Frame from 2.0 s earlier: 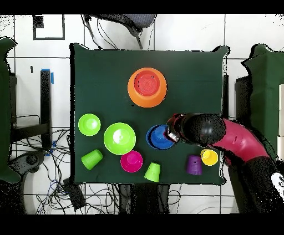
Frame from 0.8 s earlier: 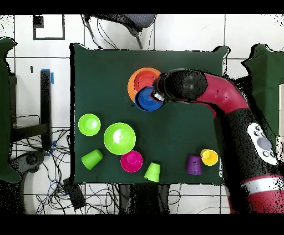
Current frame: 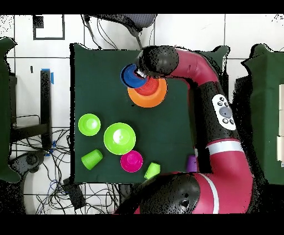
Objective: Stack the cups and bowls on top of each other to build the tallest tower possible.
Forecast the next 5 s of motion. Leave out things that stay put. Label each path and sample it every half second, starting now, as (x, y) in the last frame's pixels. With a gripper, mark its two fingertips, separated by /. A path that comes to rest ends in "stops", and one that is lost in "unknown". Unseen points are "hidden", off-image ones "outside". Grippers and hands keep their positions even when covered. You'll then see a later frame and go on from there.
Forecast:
blue bowl: (134, 76) (142, 69) (145, 64) (148, 59) (153, 64) (153, 75) (151, 79) (152, 82) (152, 85) (152, 91) (153, 94)
red bowl: (146, 83) (144, 87) (144, 87) (144, 87) (144, 87) (144, 87) (144, 87) (144, 87) (145, 87) (146, 87) (150, 89)
gripper: (140, 66)/(140, 66) (148, 60)/(148, 60) (152, 55)/(152, 55) (156, 48)/(156, 48) (160, 54)/(160, 54) (159, 68)/(159, 68) (157, 71)/(157, 71) (157, 74)/(157, 74) (159, 78)/(159, 78) (158, 84)/(158, 84) (159, 87)/(159, 87)

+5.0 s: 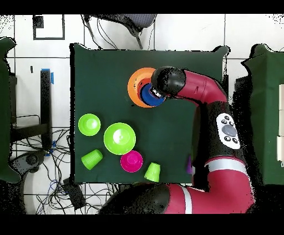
blue bowl: (154, 94) (154, 94) (153, 92) (152, 93) (152, 94) (151, 94) (149, 93) (149, 92) (152, 88) stops
gripper: (160, 88)/(160, 88) (161, 87)/(161, 87) (160, 86)/(160, 86) (158, 87)/(158, 87) (158, 87)/(158, 87) (158, 87)/(158, 87) (155, 86)/(155, 86) (155, 86)/(155, 86) (152, 90)/(158, 83) stops

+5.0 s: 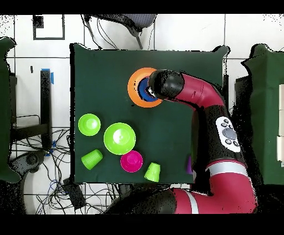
gripper: (151, 89)/(157, 82) (155, 80)/(162, 72) (156, 66)/(162, 57) (154, 58)/(160, 49) (164, 63)/(171, 55) (183, 71)/(190, 63) (187, 75)/(194, 68) (181, 82)/(187, 74) (182, 87)/(188, 78) (181, 94)/(188, 85) (174, 105)/(180, 97)

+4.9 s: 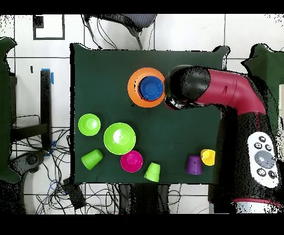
gripper: (175, 104)/(181, 95) (165, 106)/(171, 98) (150, 109)/(156, 101) (135, 116)/(141, 108) (131, 117)/(138, 110) (131, 119)/(138, 113) (131, 125)/(138, 119) (130, 133)/(135, 127) (131, 137)/(137, 131) (134, 134)/(134, 134) (133, 133)/(133, 133)

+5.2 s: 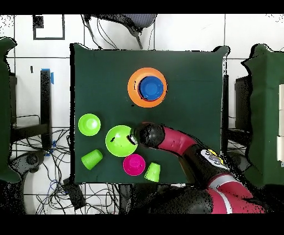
large green bowl: (122, 141) (128, 143) (136, 139) (144, 116) (147, 99) (150, 93) (153, 89) (156, 87) (158, 85) (158, 81) (157, 81)
gripper: (134, 133)/(134, 133) (140, 133)/(140, 133) (148, 127)/(148, 127) (155, 103)/(155, 103) (160, 83)/(160, 83) (163, 80)/(163, 80) (166, 75)/(166, 75) (168, 73)/(168, 73) (171, 72)/(171, 72) (172, 67)/(172, 67) (170, 68)/(170, 68)

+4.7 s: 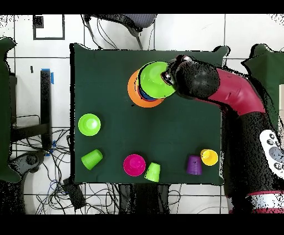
large green bowl: (158, 80) (156, 82) (152, 85) (150, 85) (150, 86) (151, 88) (148, 92) (147, 93) (147, 93) stops
gripper: (171, 67)/(171, 67) (168, 69)/(168, 69) (164, 72)/(164, 72) (161, 73)/(161, 73) (162, 73)/(162, 73) (163, 75)/(163, 75) (160, 80)/(160, 80) (160, 82)/(160, 82) (162, 84)/(162, 84) (162, 83)/(162, 83) (162, 81)/(162, 81)

